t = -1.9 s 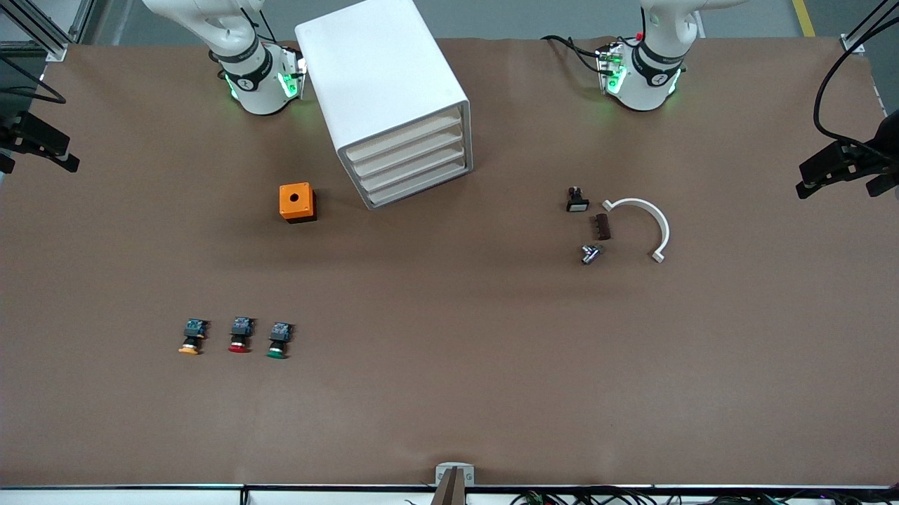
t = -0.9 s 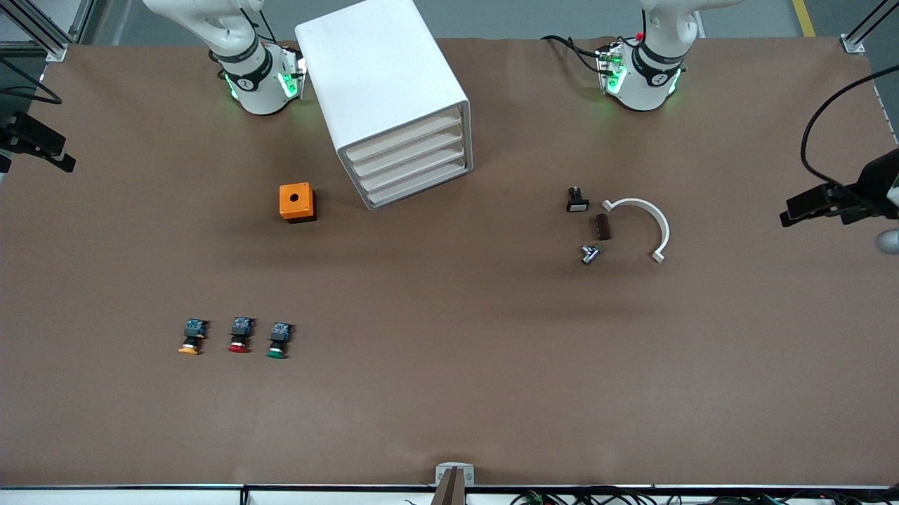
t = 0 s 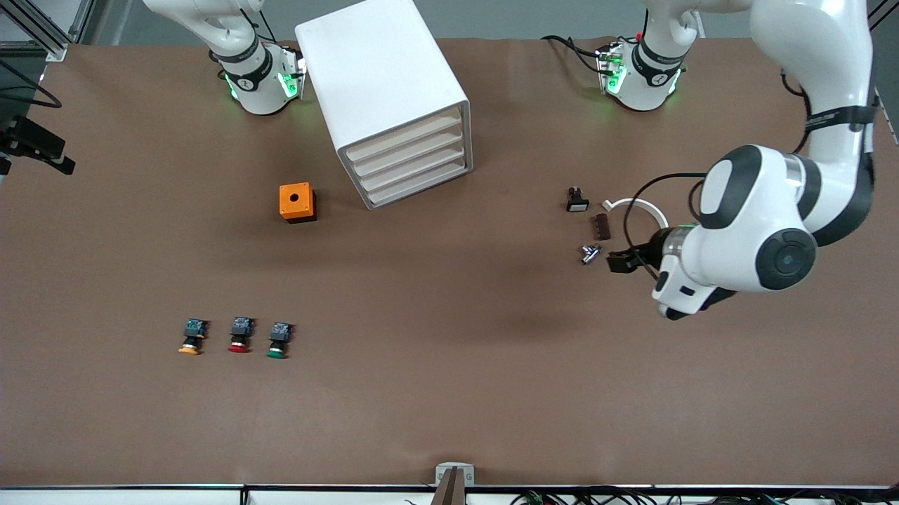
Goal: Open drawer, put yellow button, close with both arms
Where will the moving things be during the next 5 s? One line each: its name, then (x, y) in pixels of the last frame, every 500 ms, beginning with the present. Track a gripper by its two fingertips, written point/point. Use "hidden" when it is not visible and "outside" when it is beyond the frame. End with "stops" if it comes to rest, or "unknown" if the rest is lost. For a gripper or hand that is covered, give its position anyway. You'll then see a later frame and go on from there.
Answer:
yellow push button: (192, 337) (192, 337) (192, 337) (192, 337) (192, 337) (192, 337) (192, 337) (197, 314) (228, 248) (329, 189) (379, 180)
white cabinet drawer: (385, 84) (385, 84) (385, 84) (385, 84) (385, 84) (385, 84) (385, 84) (396, 108) (414, 149) (420, 163) (420, 163)
robot's left gripper: (611, 254)/(651, 236) (530, 231)/(554, 194) (478, 201)/(485, 164) (452, 174)/(452, 147) (431, 147)/(429, 126) (421, 127)/(420, 113) (420, 119)/(420, 115) (430, 139)/(430, 136) (453, 173)/(453, 169) (466, 191)/(466, 179) (476, 224)/(488, 189)
robot's right gripper: (9, 177)/(70, 176) (40, 239)/(94, 241) (89, 292)/(135, 296) (142, 318)/(182, 323) (170, 331)/(206, 335) (174, 332)/(209, 336) (188, 332)/(203, 333) (188, 310)/(204, 315) (228, 238)/(243, 249) (341, 176)/(354, 190) (404, 160)/(416, 174)

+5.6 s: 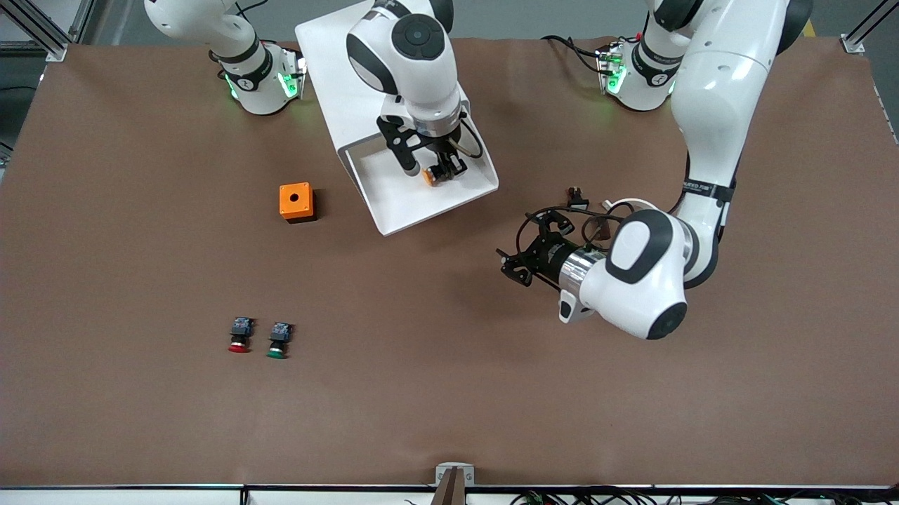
white cabinet drawer: (420, 163) (420, 163) (420, 163) (413, 148) (406, 132) (400, 118) (394, 105) (388, 93) (387, 89) stops
robot's left gripper: (499, 250)/(525, 216) (489, 269)/(519, 240) (481, 265)/(515, 239) (443, 236)/(479, 215) (422, 209)/(457, 188) (406, 183)/(439, 161) (399, 166)/(429, 142) (398, 166)/(428, 141) (429, 202)/(463, 176) (554, 207)/(596, 183) (695, 197)/(745, 182)
robot's right gripper: (442, 161)/(451, 175) (444, 154)/(462, 181) (362, 182)/(398, 210) (215, 222)/(264, 236) (99, 231)/(151, 232) (59, 220)/(114, 221) (49, 220)/(104, 223) (41, 193)/(98, 194) (28, 177)/(87, 179) (31, 166)/(90, 168) (25, 173)/(85, 174)

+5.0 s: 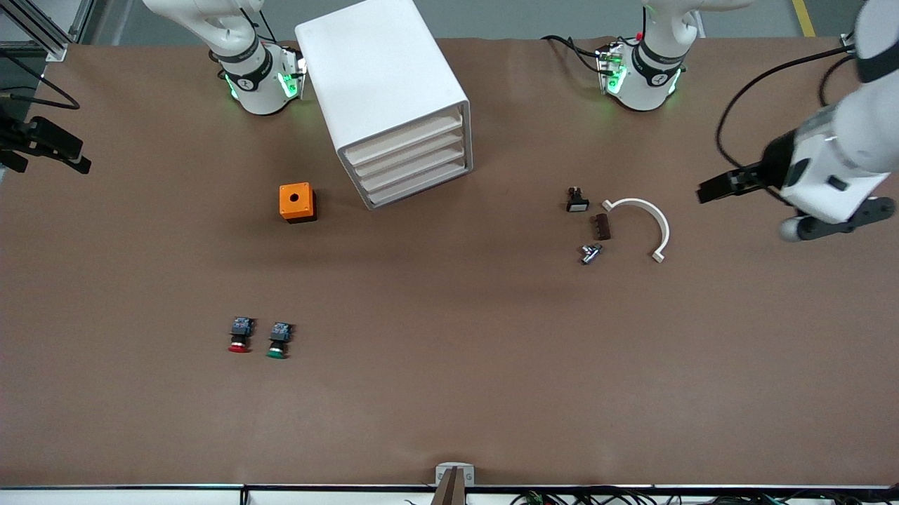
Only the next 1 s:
robot's left gripper: (703, 197)/(754, 183) (761, 187)/(814, 181) (764, 199)/(819, 193)

